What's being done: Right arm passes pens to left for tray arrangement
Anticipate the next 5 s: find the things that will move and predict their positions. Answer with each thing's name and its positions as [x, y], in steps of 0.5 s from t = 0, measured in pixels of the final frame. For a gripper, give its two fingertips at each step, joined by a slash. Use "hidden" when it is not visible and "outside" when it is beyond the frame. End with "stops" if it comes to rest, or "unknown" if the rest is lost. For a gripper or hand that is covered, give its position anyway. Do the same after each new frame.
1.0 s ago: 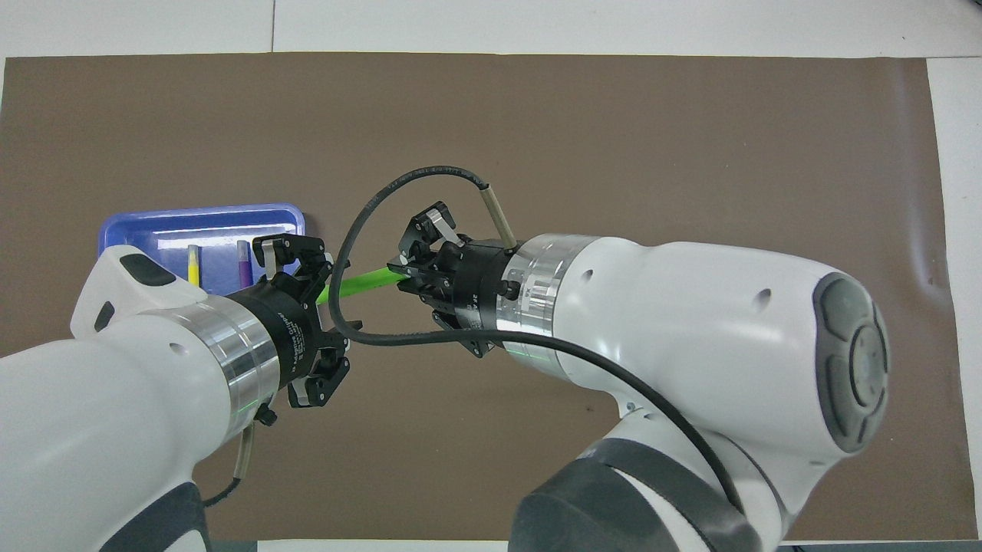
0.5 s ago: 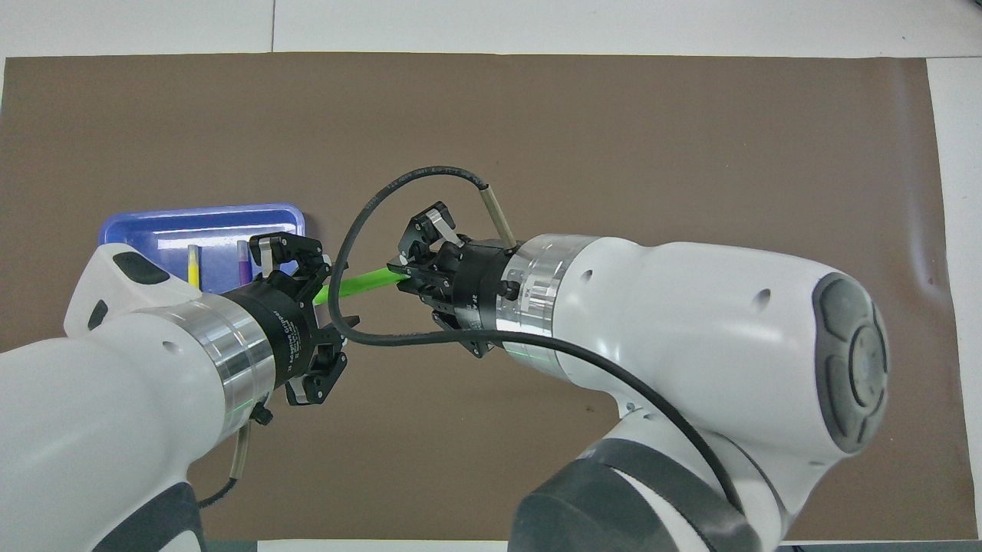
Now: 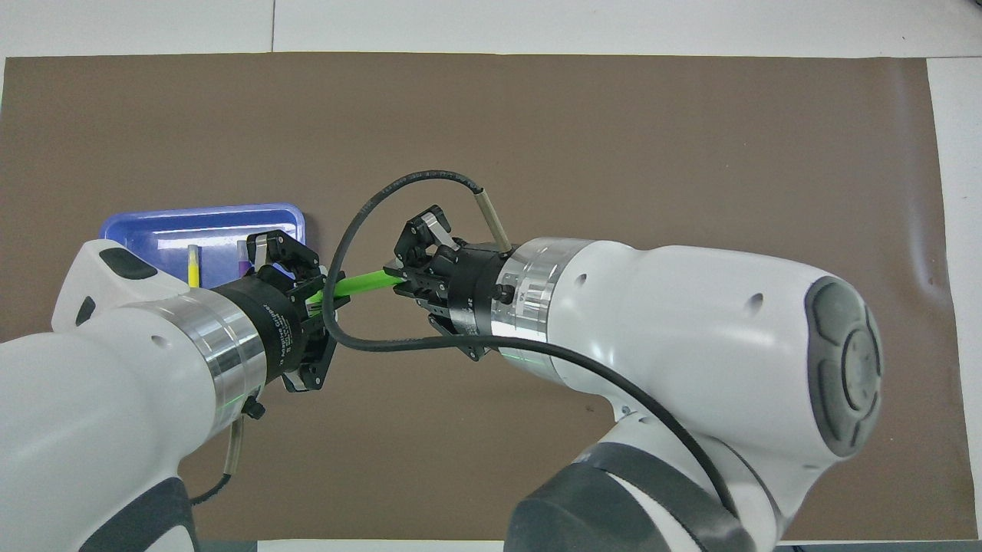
green pen: [356, 285] [354, 285] [335, 274] [253, 270] [169, 284] [124, 308] [138, 305] [146, 303] [155, 302] stops
robot's left gripper: [334, 276]/[339, 294] [332, 275]/[336, 292] [309, 264]/[314, 282] [190, 237]/[191, 254] [154, 264]/[148, 277] [126, 289]/[115, 295] [145, 294]/[134, 296] [151, 293]/[141, 295] [162, 290]/[125, 296] [154, 279]/[100, 288] [140, 244]/[78, 256]
robot's right gripper: [411, 278]/[404, 265] [412, 280]/[404, 263] [478, 287]/[438, 220] [635, 249]/[583, 201] [773, 228]/[709, 206] [869, 228]/[795, 217] [933, 236]/[848, 228] [928, 254]/[842, 247] [914, 256]/[828, 251] stops

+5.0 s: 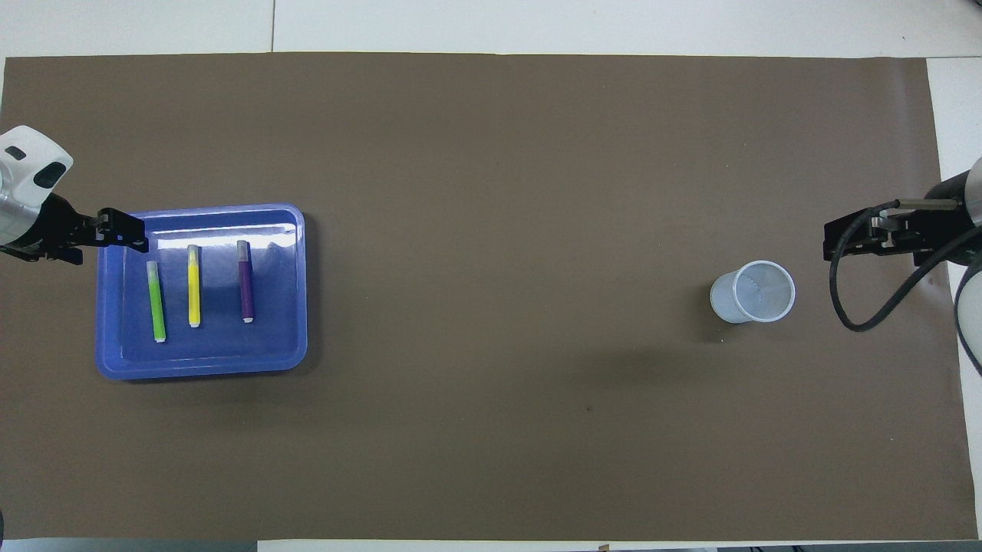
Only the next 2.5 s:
robot's left gripper: [140, 245]/[78, 256] [145, 242]/[77, 255] [130, 252]/[58, 269] [120, 265]/[45, 285] [108, 272]/[25, 288] [98, 268]/[12, 282]

